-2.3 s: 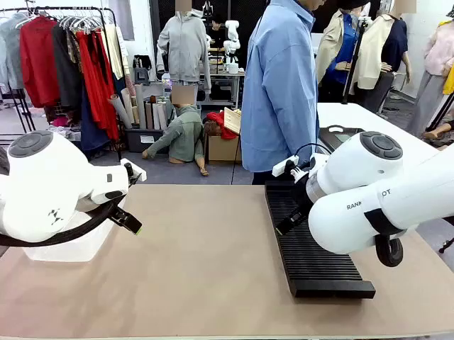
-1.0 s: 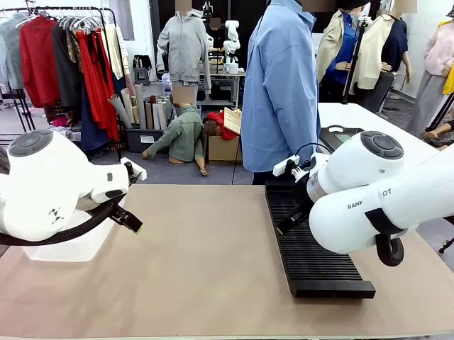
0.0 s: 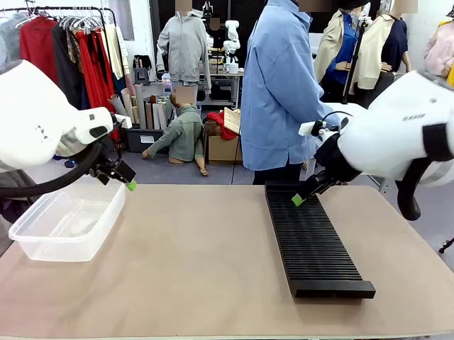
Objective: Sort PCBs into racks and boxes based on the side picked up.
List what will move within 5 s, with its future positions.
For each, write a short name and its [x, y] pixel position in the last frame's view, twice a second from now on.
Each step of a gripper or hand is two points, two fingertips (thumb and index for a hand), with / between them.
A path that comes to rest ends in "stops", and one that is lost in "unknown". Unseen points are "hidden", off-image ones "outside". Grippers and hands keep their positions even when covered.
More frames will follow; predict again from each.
black tray: hidden [343, 136] [312, 133] [266, 141] [221, 148] [213, 162] [214, 165] [209, 168] [206, 169] stops
green circuit board: hidden hidden [297, 137] [247, 143] [197, 149] [192, 162] [198, 158] [198, 155] [201, 155] [209, 158] [213, 162]
green circuit board: hidden hidden [319, 130] [280, 140] [240, 150] [233, 163] [234, 166] [230, 168] stops
hand on the left: outside [336, 140]/[332, 145] [279, 135]/[275, 142] [227, 137]/[220, 143] [175, 139]/[165, 144] [203, 158]/[173, 160] [201, 154]/[188, 153] [198, 150]/[186, 150] [201, 148]/[190, 148] [210, 151]/[199, 150] [213, 154]/[202, 153]
hand on the right: outside [333, 111]/[328, 115] [332, 118]/[328, 123] [296, 129]/[299, 137] [260, 140]/[270, 150] [253, 152]/[263, 163] [252, 154]/[263, 166] [246, 156]/[258, 167] [241, 154]/[253, 165] stops
robot's left gripper: [134, 188]/[109, 182] [124, 169]/[102, 174] [95, 150]/[86, 164] [85, 152]/[80, 164] [81, 150]/[77, 160] [83, 153]/[81, 170] [80, 147]/[78, 169] stops
robot's right gripper: [317, 192]/[295, 201] [327, 187]/[310, 187] [340, 173]/[342, 161] [356, 178]/[367, 157] [366, 176]/[376, 147] [366, 173]/[373, 144] [362, 172]/[370, 143] stops

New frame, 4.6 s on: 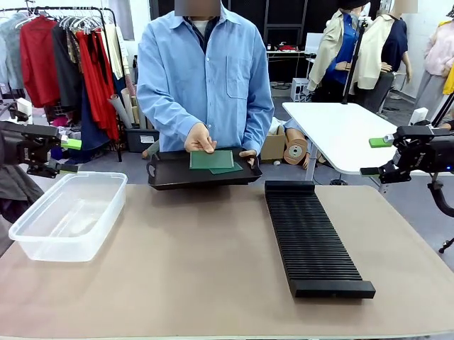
black tray: [204, 169] [206, 172] [206, 173] [211, 171] stops
green circuit board: [211, 159] [214, 163] [212, 165] [214, 166] [221, 165] [222, 166] [223, 167] stops
green circuit board: [226, 168] [228, 171] [228, 172] [233, 171] [236, 171] [237, 172] [237, 172] [235, 173] stops
hand on the left: [211, 152]/[201, 151] [213, 154]/[202, 154] [213, 157]/[202, 155] [216, 157]/[205, 155] [221, 156]/[210, 155] [222, 157]/[211, 156] stops
hand on the right: [239, 154]/[252, 164] [242, 157]/[254, 167] [243, 159]/[255, 170] [248, 161]/[260, 170] [251, 161]/[264, 170] [252, 162]/[264, 171] [251, 162]/[264, 172] [250, 163]/[262, 172] stops
robot's right gripper: [361, 172]/[370, 144] [361, 172]/[370, 144] [357, 171]/[366, 143] [330, 160]/[338, 132] [296, 162]/[297, 137] [278, 168]/[275, 145] [263, 170]/[261, 147] [252, 173]/[252, 152] [246, 170]/[247, 148] [240, 169]/[241, 147] [236, 167]/[236, 148]

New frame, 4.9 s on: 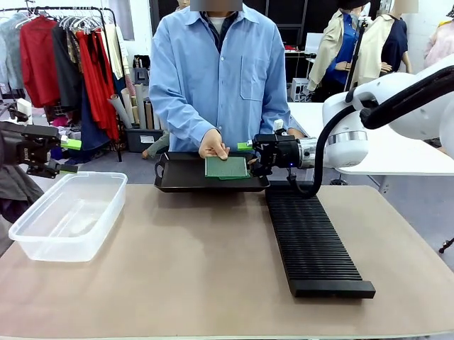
black tray: [212, 173] [213, 174] [214, 174] [213, 175] [212, 176] [211, 177] [207, 178] [202, 176] stops
green circuit board: [226, 166] [225, 164] [224, 161] [224, 162] [224, 163] [224, 164] [224, 164] [224, 164] [224, 164] [224, 164] [247, 163]
green circuit board: [233, 174] [233, 174] [234, 175] [234, 176] [233, 176] [231, 177] [228, 178] [225, 177] stops
hand on the left: [226, 158]/[214, 157] [223, 156]/[213, 156] [222, 153]/[211, 154] [222, 153]/[211, 154] [222, 154]/[211, 155] [206, 158]/[195, 161] [166, 170]/[155, 177] [153, 170]/[144, 176] [149, 167]/[141, 171] [150, 168]/[142, 171] [152, 166]/[144, 169]
hand on the right: [248, 163]/[261, 174] outside outside outside outside outside outside outside [245, 166]/[252, 175] stops
robot's right gripper: [237, 168]/[237, 147] [233, 164]/[233, 153] [232, 160]/[232, 159] [232, 161]/[232, 161] [232, 161]/[232, 161] [232, 161]/[232, 161] [232, 161]/[232, 161] [232, 161]/[232, 161] [232, 161]/[232, 161] [233, 161]/[233, 160] [254, 157]/[254, 157]

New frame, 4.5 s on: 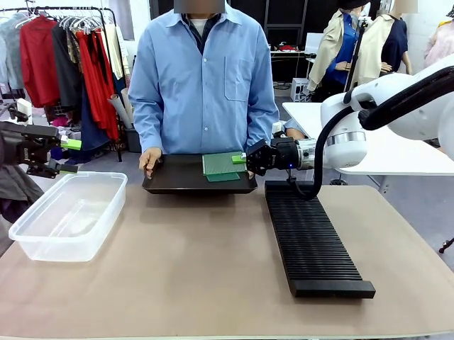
green circuit board: [224, 164] [247, 163] [270, 162] [290, 163] [296, 173] [298, 178] [299, 181] [299, 185] [298, 190] [298, 195] [298, 196]
robot's right gripper: [233, 161]/[233, 160] [254, 157]/[254, 157] [286, 158]/[286, 157] [297, 163]/[298, 163] [305, 172]/[306, 172] [308, 178]/[308, 178] [307, 181]/[307, 181] [306, 185]/[307, 185] [305, 191]/[305, 191] [305, 194]/[305, 195] [305, 195]/[305, 195]

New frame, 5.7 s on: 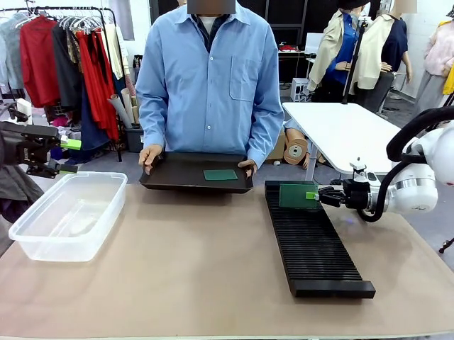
hand on the right: [238, 165]/[249, 175] [238, 165]/[249, 175] [238, 165]/[249, 175] [238, 165]/[249, 175] [238, 165]/[249, 175] [238, 164]/[249, 174] [240, 158]/[248, 162] [222, 159]/[228, 168] [204, 165]/[217, 175] [205, 169]/[218, 175] [210, 169]/[221, 172]
robot's right gripper: [305, 195]/[305, 195] [304, 193]/[304, 193] [302, 194]/[303, 194] [303, 194]/[303, 194] [303, 194]/[303, 194] [302, 194]/[302, 195] [303, 196]/[303, 196] [304, 196]/[304, 196] [306, 195]/[307, 197] [307, 193]/[312, 199] [308, 192]/[314, 200]

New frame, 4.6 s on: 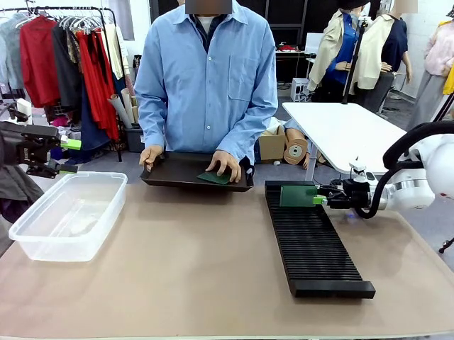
green circuit board: [214, 177] [216, 175] [218, 172] [219, 170] [219, 168] [214, 155] [214, 144] [214, 140] [212, 146] [211, 155] [208, 148]
hand on the right: [206, 170]/[219, 174] [211, 168]/[221, 172] [215, 167]/[224, 170] [220, 165]/[226, 167] [219, 161]/[222, 164] [213, 148]/[216, 151] [212, 137]/[216, 140] [212, 132]/[218, 135] [209, 138]/[216, 141] [207, 146]/[215, 148] [204, 139]/[212, 142]
robot's right gripper: [307, 192]/[313, 200] [308, 192]/[314, 200] [308, 192]/[314, 200] [308, 192]/[314, 200] [308, 191]/[314, 200] [315, 176]/[321, 185] [324, 168]/[332, 176] [329, 177]/[341, 174] [335, 176]/[344, 163] [338, 170]/[354, 149] [340, 169]/[358, 146]

